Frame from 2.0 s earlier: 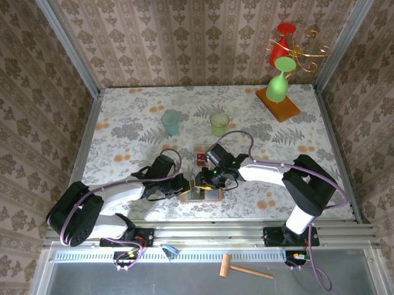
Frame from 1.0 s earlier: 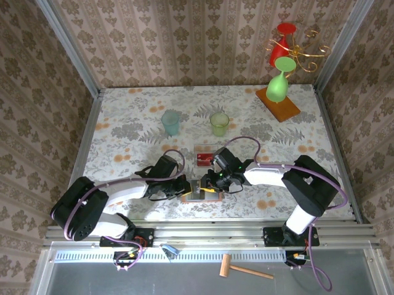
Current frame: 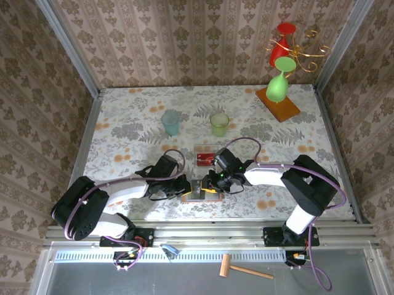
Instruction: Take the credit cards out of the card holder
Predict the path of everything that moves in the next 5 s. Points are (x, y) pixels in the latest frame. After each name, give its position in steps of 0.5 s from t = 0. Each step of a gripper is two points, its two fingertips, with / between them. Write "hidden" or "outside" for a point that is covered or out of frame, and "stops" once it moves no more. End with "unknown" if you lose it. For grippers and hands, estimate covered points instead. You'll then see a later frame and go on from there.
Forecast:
black VIP credit card: (198, 190) (198, 190) (198, 190) (201, 189) (205, 188) (207, 188) (208, 187) (207, 187) (208, 181) (211, 177) (216, 177)
robot's left gripper: (191, 190)/(191, 190) (191, 190)/(191, 190) (191, 190)/(191, 190) (191, 190)/(191, 190) (191, 190)/(191, 190) (191, 190)/(191, 190) (191, 190)/(191, 190) (191, 190)/(191, 190) (188, 184)/(188, 183) (181, 176)/(182, 175) (178, 170)/(179, 169)
robot's right gripper: (203, 187)/(206, 189) (202, 188)/(206, 189) (202, 188)/(204, 189) (204, 186)/(205, 187) (212, 186)/(213, 186) (212, 185)/(214, 186) (210, 186)/(212, 187) (211, 186)/(211, 187) (210, 179)/(210, 179) (213, 173)/(213, 173) (220, 177)/(220, 177)

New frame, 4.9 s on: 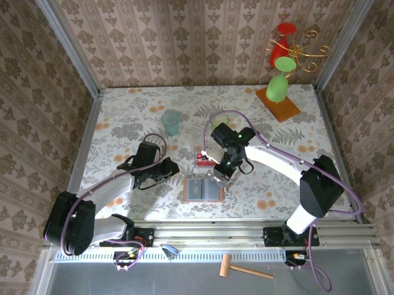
black VIP credit card: (216, 178) (216, 170) (213, 152) (209, 145) (207, 147) (207, 151) stops
robot's left gripper: (178, 171)/(179, 170) (178, 169)/(179, 168) (171, 161)/(174, 158) (168, 159)/(171, 156) (166, 160)/(169, 158) (163, 159)/(165, 157) (162, 159)/(165, 156) (165, 160)/(168, 158) (174, 168)/(177, 166) (184, 174)/(186, 173) (186, 184)/(186, 184)
robot's right gripper: (218, 177)/(218, 177) (219, 167)/(219, 167) (215, 150)/(215, 150) (210, 142)/(210, 142) (209, 145)/(209, 145) (209, 150)/(209, 150) (209, 151)/(209, 149) (210, 144)/(210, 140) (207, 159)/(210, 155) (205, 163)/(208, 162) (201, 177)/(205, 177)

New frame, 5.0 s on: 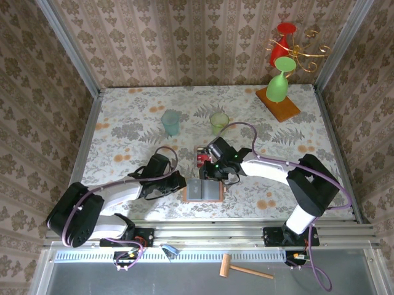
robot's right gripper: (201, 177)/(205, 177) (197, 182)/(201, 183) (195, 185)/(199, 186) (194, 187)/(199, 188) stops

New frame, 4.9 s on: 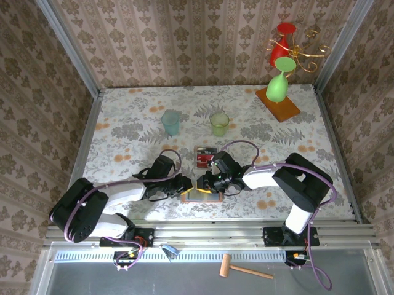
robot's right gripper: (197, 187)/(201, 188) (198, 187)/(202, 188) (207, 180)/(212, 181) (201, 189)/(204, 191) (200, 190)/(204, 191) (203, 190)/(207, 191) stops

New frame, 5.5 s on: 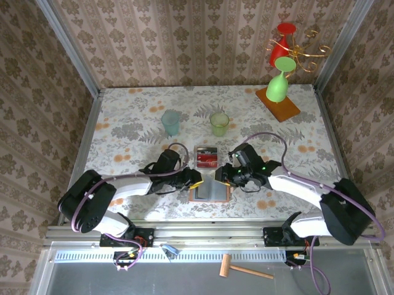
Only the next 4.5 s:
robot's left gripper: (200, 182)/(203, 180) (209, 182)/(212, 180) (216, 180)/(221, 176) (217, 178)/(223, 174) (215, 175)/(220, 170) (218, 182)/(224, 178) (215, 180)/(222, 176) (214, 182)/(222, 180) (213, 185)/(221, 182) (200, 174)/(206, 170)
robot's right gripper: (215, 178)/(220, 180) (232, 184)/(238, 186) (231, 186)/(237, 188) (226, 185)/(235, 188) (225, 180)/(236, 184) (225, 183)/(236, 187) (223, 186)/(234, 189) (223, 187)/(233, 191) (224, 188)/(231, 190) (225, 187)/(228, 188)

